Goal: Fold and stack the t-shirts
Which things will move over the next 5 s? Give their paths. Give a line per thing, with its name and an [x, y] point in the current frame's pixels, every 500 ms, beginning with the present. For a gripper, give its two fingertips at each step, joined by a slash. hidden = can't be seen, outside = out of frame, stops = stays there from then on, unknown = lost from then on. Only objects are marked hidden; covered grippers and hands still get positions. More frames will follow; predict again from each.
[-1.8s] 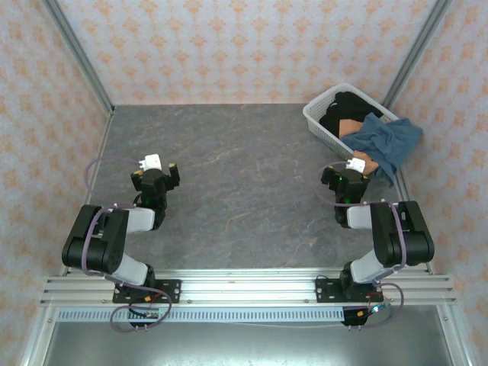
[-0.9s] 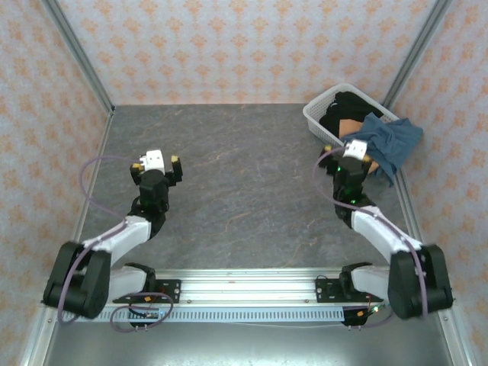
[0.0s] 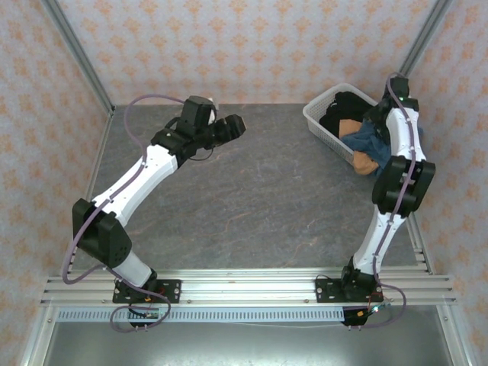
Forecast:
blue t-shirt: [383, 142] [368, 127] [338, 106] [248, 135] [213, 166] [214, 166] [216, 171] [222, 179] [232, 185] stops
robot's left gripper: [223, 134]/[240, 125] [223, 136]/[234, 131] [209, 133]/[222, 128] [138, 138]/[157, 126] [164, 191]/[181, 178] [196, 199]/[204, 193] [171, 182]/[171, 182] [151, 173]/[152, 173] [184, 200]/[197, 192] [203, 197]/[215, 194] [192, 189]/[192, 189]
robot's right gripper: [373, 120]/[387, 137] [380, 120]/[380, 120] [370, 38]/[370, 38] [229, 83]/[237, 85] [251, 141]/[260, 145] [232, 148]/[240, 153] [253, 160]/[253, 160] [280, 186]/[280, 186] [283, 181]/[294, 186] [284, 173]/[297, 178] [278, 169]/[290, 175]

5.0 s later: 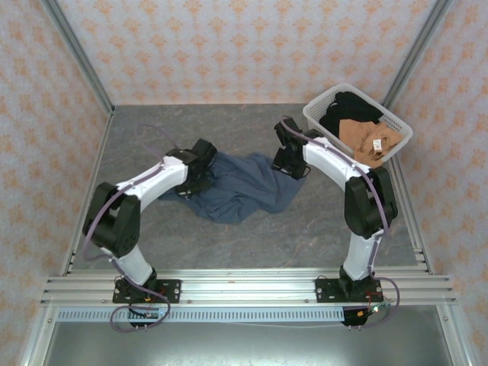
blue t-shirt: [232, 185] [225, 186] [210, 191] [213, 157] [215, 122] [222, 121] [234, 151] [232, 160] stops
robot's left gripper: [191, 189]/[191, 189] [142, 169]/[142, 169] [134, 173]/[134, 173] [140, 139]/[140, 139] [137, 71]/[137, 71] [138, 95]/[138, 95] [140, 126]/[140, 126] [152, 137]/[152, 137] [156, 152]/[156, 152] stops
robot's right gripper: [278, 169]/[290, 174] [265, 156]/[276, 163] [254, 161]/[256, 162] [275, 144]/[275, 144] [295, 93]/[295, 93] [320, 108]/[320, 108] [334, 93]/[334, 93] [288, 116]/[298, 123] [256, 181]/[268, 187] [250, 182]/[256, 185] [252, 181]/[252, 181]

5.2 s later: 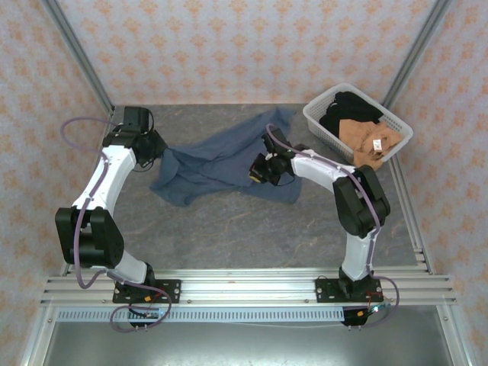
blue t-shirt: [229, 162] [224, 165] [223, 140] [218, 111] [214, 83] [210, 55] [213, 150] [212, 188] [214, 182] [220, 157] [220, 157]
robot's left gripper: [157, 151]/[157, 151] [154, 136]/[154, 136] [134, 107]/[134, 107] [62, 70]/[62, 70] [107, 55]/[107, 55] [101, 33]/[101, 33] [166, 188]/[173, 183] [160, 188]/[170, 181] [170, 193]/[177, 188] [167, 163]/[178, 156] [168, 242]/[179, 232]
robot's right gripper: [252, 177]/[252, 177] [266, 134]/[266, 134] [301, 90]/[301, 90] [319, 57]/[319, 57] [281, 42]/[281, 42] [310, 20]/[310, 20] [301, 164]/[303, 165] [301, 173]/[311, 180] [279, 174]/[286, 178] [285, 151]/[295, 157] [295, 168]/[308, 177]

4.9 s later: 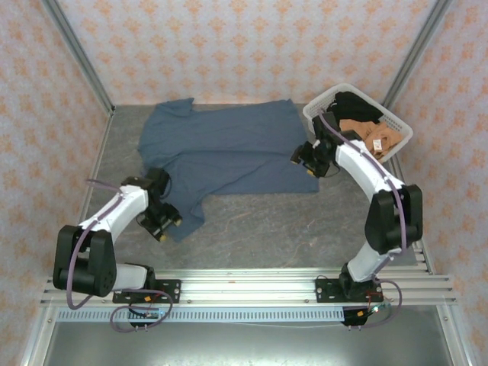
blue t-shirt: [220, 157] [220, 158] [220, 159] [220, 159] [220, 160] [220, 161] [221, 168] [221, 169] [221, 164] [222, 160] [222, 157]
robot's left gripper: [164, 235]/[175, 225] [176, 237]/[181, 231] [168, 229]/[168, 229] [165, 231]/[165, 231] [164, 232]/[164, 232] [163, 234]/[163, 234] [161, 247]/[161, 247] [168, 198]/[168, 198] [162, 173]/[162, 173] [160, 156]/[160, 156] [160, 147]/[160, 147]
robot's right gripper: [295, 162]/[308, 170] [296, 176]/[308, 185] [310, 183]/[319, 192] [311, 185]/[318, 192] [313, 188]/[321, 195] [316, 194]/[316, 194] [321, 212]/[321, 212] [320, 201]/[320, 201] [318, 184]/[318, 184] [316, 172]/[316, 172] [315, 169]/[315, 169]

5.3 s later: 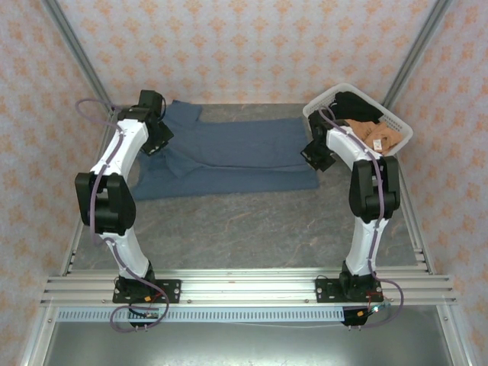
blue t-shirt: [222, 156] [222, 156] [222, 156] [224, 166] [225, 176] stops
robot's left gripper: [159, 145]/[159, 145] [146, 157]/[157, 149] [153, 186]/[154, 185] [150, 212]/[151, 211] [167, 207]/[173, 201] [179, 209]/[183, 205] [183, 196]/[183, 196] [182, 199]/[186, 195] [181, 207]/[185, 203] [182, 196]/[182, 196] [199, 169]/[199, 169]
robot's right gripper: [314, 166]/[314, 166] [309, 160]/[319, 168] [303, 177]/[307, 180] [309, 197]/[314, 200] [294, 189]/[306, 198] [285, 181]/[295, 189] [285, 181]/[295, 189] [284, 181]/[294, 189] [276, 173]/[286, 183] stops

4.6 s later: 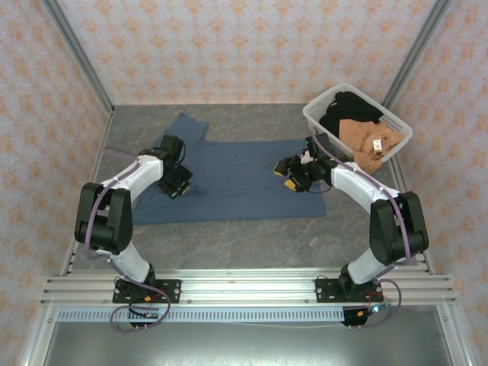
blue t-shirt: [226, 178] [226, 178] [226, 178] [226, 178] [224, 183] [223, 196] [223, 211] stops
robot's left gripper: [184, 189]/[184, 189] [202, 168]/[202, 168] [203, 169]/[213, 166] [167, 186]/[171, 182] [163, 203]/[165, 201] [156, 220]/[159, 217] [152, 195]/[160, 189] [175, 136]/[185, 129] [182, 133]/[191, 126] [183, 140]/[190, 135] [184, 142]/[184, 142]
robot's right gripper: [276, 173]/[285, 183] [276, 173]/[286, 183] [277, 174]/[286, 184] [291, 186]/[299, 193] [299, 198]/[305, 204] [298, 228]/[306, 234] [299, 212]/[311, 221] [293, 159]/[303, 168] [296, 150]/[306, 160] [297, 156]/[307, 165] [310, 163]/[318, 171]

